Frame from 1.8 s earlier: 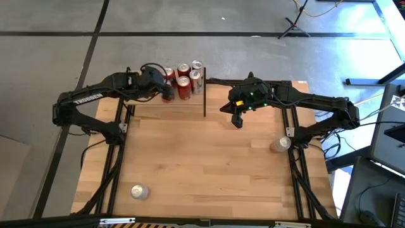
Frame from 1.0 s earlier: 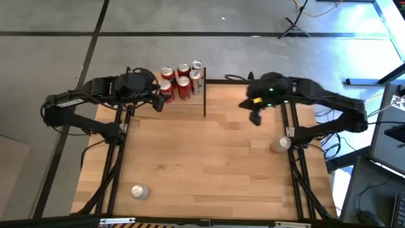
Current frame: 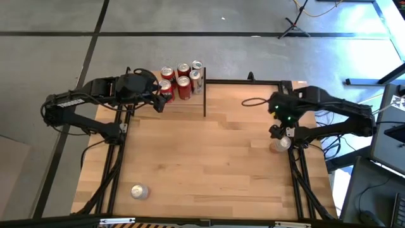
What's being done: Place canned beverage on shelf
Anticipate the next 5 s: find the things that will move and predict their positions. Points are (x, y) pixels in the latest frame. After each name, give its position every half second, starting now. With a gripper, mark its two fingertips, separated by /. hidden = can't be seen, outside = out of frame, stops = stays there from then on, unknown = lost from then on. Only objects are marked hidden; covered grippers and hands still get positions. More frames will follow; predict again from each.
silver can with orange print: (280, 144) (280, 144) (280, 144) (281, 144) (283, 146) (281, 145) (274, 140) (269, 141) (265, 141) stops
robot's right gripper: (271, 137)/(281, 127) (277, 141)/(285, 133) (279, 144)/(288, 137) (278, 145)/(287, 137) (281, 148)/(290, 140) (283, 147)/(289, 141) (272, 142)/(277, 136) (264, 140)/(270, 134) (262, 136)/(273, 126) (266, 136)/(279, 129) (262, 141)/(276, 135)

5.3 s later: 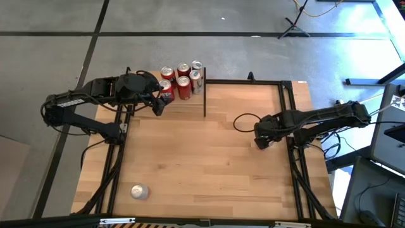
silver can with orange print: (262, 141) (252, 142) (235, 142) (217, 142) (213, 144) (213, 144) (213, 144) (213, 144) (213, 144) (214, 143) (207, 138)
robot's left gripper: (164, 88)/(173, 99) (165, 88)/(174, 98) (165, 105)/(170, 119) (166, 108)/(169, 122) (166, 111)/(169, 125) (167, 110)/(170, 125) (181, 115)/(183, 131) (210, 128)/(212, 142) (216, 133)/(218, 146) (216, 137)/(218, 149) (214, 133)/(218, 142)
robot's right gripper: (263, 143)/(276, 136) (264, 143)/(271, 136) (240, 142)/(242, 131) (219, 145)/(216, 134) (217, 149)/(214, 136) (220, 147)/(218, 130) (237, 147)/(239, 128) (258, 159)/(260, 141) (265, 168)/(264, 150) (264, 163)/(264, 144) (266, 153)/(266, 135)

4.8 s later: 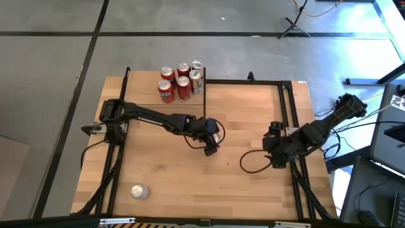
silver can with orange print: (213, 141) (200, 135) (169, 113) (146, 95) (145, 89) (147, 84) (150, 81) stops
robot's left gripper: (215, 135)/(219, 145) (202, 126)/(207, 135) (170, 107)/(175, 114) (139, 86)/(148, 94) (142, 79)/(150, 88) (145, 76)/(151, 83) (152, 72)/(157, 79) (152, 72)/(158, 80) (144, 59)/(152, 69) (153, 74)/(157, 86) (157, 106)/(162, 118)
robot's right gripper: (265, 156)/(265, 137) (265, 151)/(266, 132) (262, 146)/(265, 128) (257, 142)/(262, 125) (252, 140)/(259, 124) (250, 140)/(258, 125) (249, 140)/(256, 125) (248, 141)/(256, 125) (248, 141)/(255, 126) (246, 144)/(253, 129) (246, 147)/(252, 132)

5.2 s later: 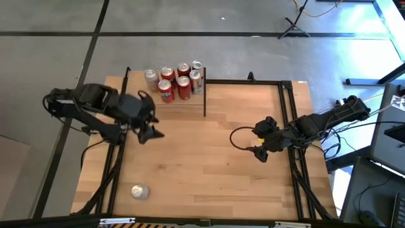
silver can with pink print: (140, 192) (140, 192) hidden hidden hidden hidden hidden (170, 151) (164, 135) (158, 117) (164, 112)
robot's left gripper: (159, 121)/(164, 134) (156, 150)/(163, 162) (142, 172)/(153, 184) (129, 184)/(142, 195) (130, 185)/(144, 195) (133, 187)/(144, 198) (138, 188)/(145, 198) (155, 158)/(161, 170) (160, 124)/(165, 135) (149, 105)/(153, 115) (154, 106)/(157, 116)
robot's right gripper: (246, 148)/(252, 133) (243, 150)/(249, 134) (244, 150)/(249, 134) (244, 151)/(249, 134) (244, 151)/(249, 134) (244, 151)/(249, 134) (242, 151)/(247, 135) (242, 149)/(247, 132) (239, 131)/(248, 118) (239, 123)/(249, 111) (208, 114)/(211, 102)

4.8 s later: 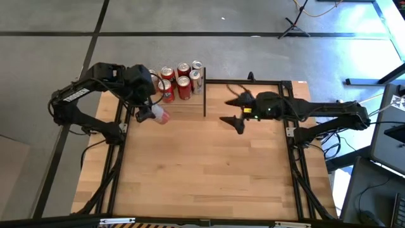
silver can with pink print: (159, 114) (172, 110) (172, 108) (173, 106) (173, 104) (151, 98) (147, 95) (149, 93) (151, 92) stops
robot's left gripper: (151, 106)/(154, 115) (163, 104)/(165, 113) (165, 102)/(167, 111) (169, 95)/(172, 105) (171, 94)/(174, 104) (146, 90)/(151, 100) (144, 89)/(150, 98) (147, 82)/(153, 91) (149, 83)/(155, 91) (150, 82)/(156, 92) (144, 69)/(152, 80)
robot's right gripper: (221, 118)/(227, 104) (192, 113)/(193, 106) (183, 113)/(183, 112) (183, 112)/(183, 112) (183, 115)/(183, 115) (190, 110)/(190, 109) (191, 107)/(191, 106) (191, 108)/(191, 108) stops

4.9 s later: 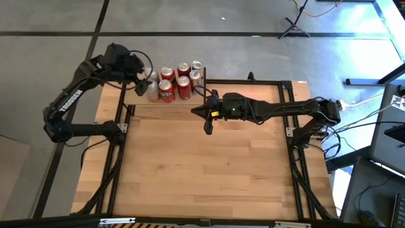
robot's left gripper: (145, 72)/(152, 83) (145, 63)/(152, 75) (166, 83)/(167, 92) (172, 111)/(172, 113) (173, 114)/(173, 115) (172, 123)/(172, 124) (162, 124)/(162, 125) stops
robot's right gripper: (191, 111)/(191, 110) (191, 111)/(191, 110) (195, 109)/(195, 109) (220, 108)/(220, 108) (237, 113)/(237, 112) (244, 114)/(244, 113) (244, 114)/(244, 113) (246, 117)/(246, 117) (254, 123)/(254, 123) (254, 130)/(254, 130) (253, 128)/(253, 128)

